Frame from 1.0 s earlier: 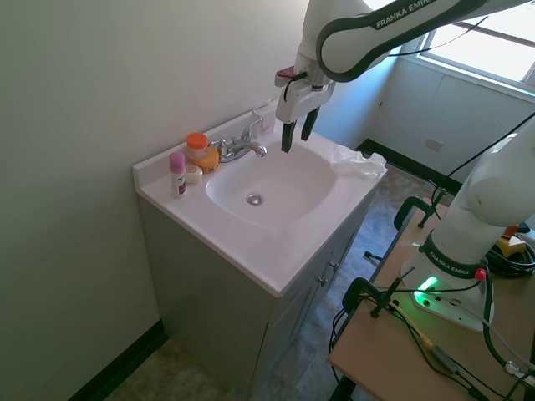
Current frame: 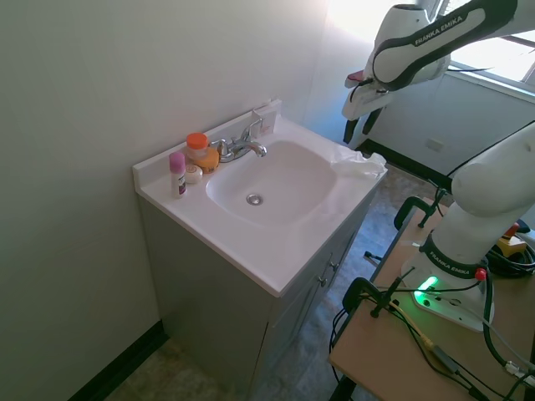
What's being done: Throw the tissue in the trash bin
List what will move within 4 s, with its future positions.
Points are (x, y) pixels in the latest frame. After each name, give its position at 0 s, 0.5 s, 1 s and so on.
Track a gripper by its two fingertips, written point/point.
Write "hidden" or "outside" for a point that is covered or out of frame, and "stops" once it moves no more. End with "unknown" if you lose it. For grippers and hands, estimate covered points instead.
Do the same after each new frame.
crumpled white tissue: (357, 163) (357, 163) (358, 162) (360, 160) (361, 156) (359, 131) (369, 95) (351, 121) (344, 124)
gripper: (362, 131)/(345, 139) (371, 153)/(355, 162) (370, 158)/(354, 166) (367, 160)/(358, 165) (365, 162)/(361, 164) (366, 135)/(366, 135) (373, 99)/(373, 99) (354, 123)/(354, 123) (349, 128)/(349, 128)

